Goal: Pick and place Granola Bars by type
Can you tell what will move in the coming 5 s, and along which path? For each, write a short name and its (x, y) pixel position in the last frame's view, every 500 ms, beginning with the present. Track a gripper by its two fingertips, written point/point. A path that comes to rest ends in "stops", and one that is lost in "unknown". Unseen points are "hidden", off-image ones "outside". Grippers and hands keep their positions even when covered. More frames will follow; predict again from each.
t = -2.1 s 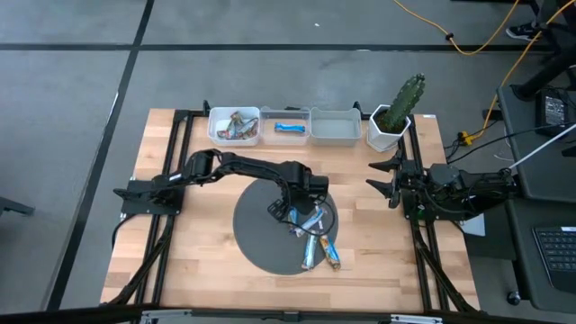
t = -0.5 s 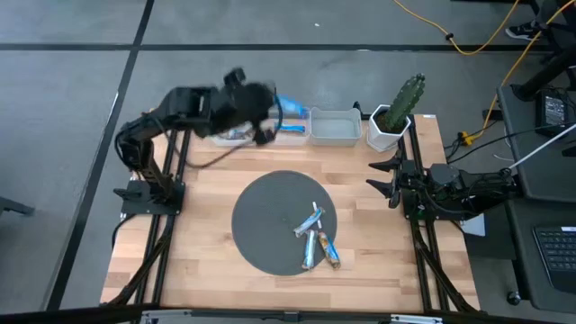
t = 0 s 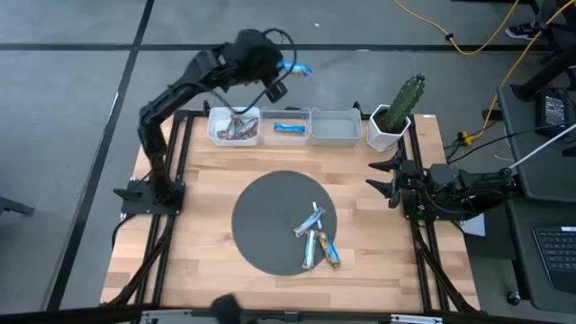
blue and brown granola bar: (294, 67) (288, 119) (280, 123) stops
robot's left gripper: (278, 66)/(280, 68) (278, 114)/(279, 116) (274, 113)/(276, 117) (281, 112)/(286, 122) (288, 139)/(292, 152) (321, 173)/(323, 185) (308, 196)/(311, 209) (286, 179)/(289, 192) (234, 124)/(240, 137) (219, 130)/(224, 144) (214, 135)/(219, 149)
robot's right gripper: (367, 180)/(369, 165) (367, 180)/(369, 165) (367, 180)/(369, 165) (367, 180)/(369, 165) (367, 180)/(369, 165) (367, 180)/(369, 166) (367, 183)/(368, 168) (359, 194)/(358, 178) (347, 196)/(346, 178) (332, 215)/(321, 194) (317, 227)/(305, 209)

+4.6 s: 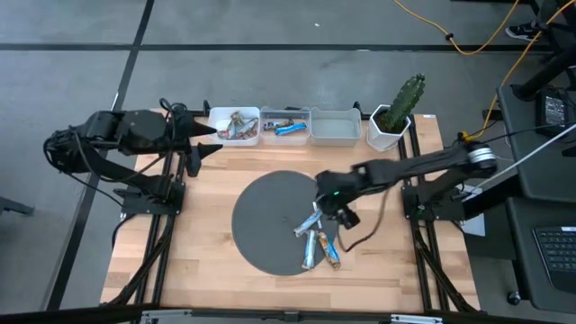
blue and silver granola bar: (309, 221) (309, 221) (310, 221) (302, 189) (322, 154) (329, 131) (331, 111) (333, 116) (334, 124) stops
robot's right gripper: (328, 219)/(317, 200) (318, 227)/(306, 210) (314, 219)/(313, 217) (307, 192)/(307, 191) (327, 156)/(327, 155) (340, 93)/(340, 92) (335, 107)/(335, 106) (339, 117)/(339, 116) (338, 121)/(346, 113) (325, 179)/(322, 166) (342, 218)/(339, 204)

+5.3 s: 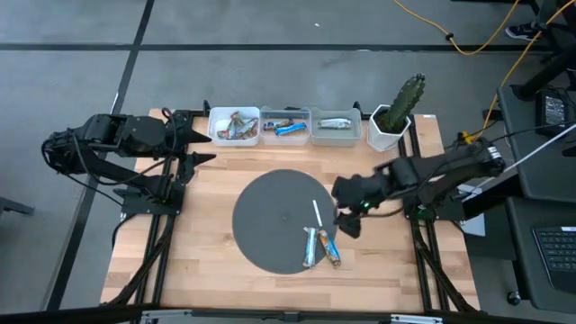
orange and blue granola bar: (329, 248) (329, 248) (330, 244) (335, 225) (339, 206) (344, 182) (349, 131) (350, 95) (341, 107) (333, 118) (327, 126)
robot's right gripper: (334, 222)/(340, 208) (327, 235)/(340, 218) (324, 243)/(337, 227) (323, 251)/(334, 235) (329, 243)/(330, 242) (329, 193)/(329, 192) (351, 129)/(352, 128) (342, 90)/(343, 89) (337, 117)/(338, 116) (334, 113)/(340, 104) (334, 167)/(332, 153)

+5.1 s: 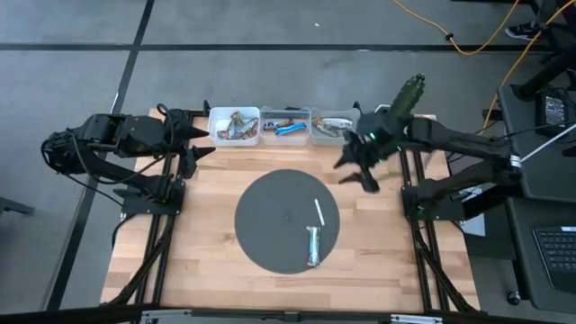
blue and silver granola bar: (313, 247) (313, 247) (313, 247) (313, 247) (313, 247) (313, 247) (312, 245) (315, 206) (326, 144) (334, 112) (338, 108)
robot's left gripper: (211, 135)/(216, 148) (212, 140)/(216, 154) (213, 143)/(216, 157) (213, 145)/(216, 159) (213, 145)/(216, 159) (213, 145)/(216, 159) (213, 145)/(216, 159) (213, 145)/(216, 159) (213, 142)/(216, 156) (212, 139)/(216, 153) (213, 135)/(219, 149)
robot's right gripper: (339, 181)/(335, 167) (348, 223)/(341, 207) (338, 232)/(325, 217) (327, 237)/(312, 224) (324, 244)/(314, 235) (320, 246)/(310, 237) (316, 239)/(314, 238) (310, 199)/(310, 199) (330, 157)/(330, 157) (346, 88)/(346, 88) (347, 91)/(347, 91)

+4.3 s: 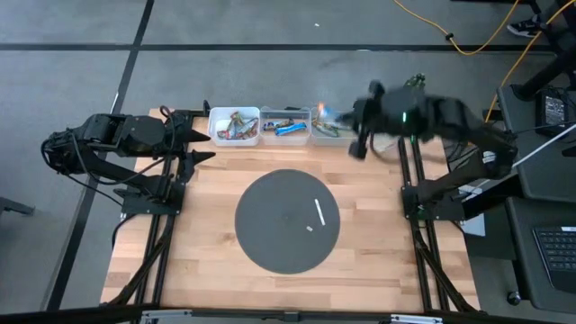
blue and silver granola bar: (333, 113) (337, 110) (340, 106) (344, 102) (341, 110) (338, 119) (335, 124) stops
robot's left gripper: (212, 140)/(216, 153) (211, 135)/(217, 148) (216, 137)/(222, 150) (217, 137)/(223, 151) (217, 137)/(223, 149) (217, 136)/(223, 149) (217, 136)/(223, 149) (219, 140)/(226, 149) (184, 125)/(188, 135) (196, 155)/(191, 166) (222, 172)/(217, 181)
robot's right gripper: (336, 118)/(336, 118) (353, 79)/(353, 79) (346, 109)/(346, 109) (350, 108)/(350, 108) (343, 113)/(343, 113) (341, 121)/(341, 121) (333, 124)/(337, 114) (350, 116)/(355, 105) (369, 131)/(373, 119) (355, 141)/(359, 128) (350, 156)/(352, 142)

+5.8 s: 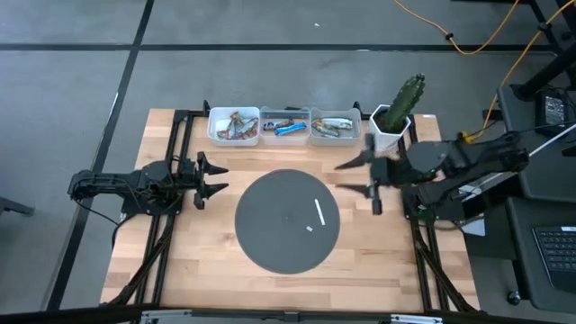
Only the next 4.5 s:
robot's right gripper: (336, 185)/(335, 169) (333, 179)/(331, 167) (342, 191)/(340, 178) (363, 197)/(360, 185) (384, 197)/(380, 185) (371, 210)/(367, 199) (369, 211)/(366, 200) (368, 211)/(365, 200) (366, 210)/(363, 199) (364, 200)/(362, 189)

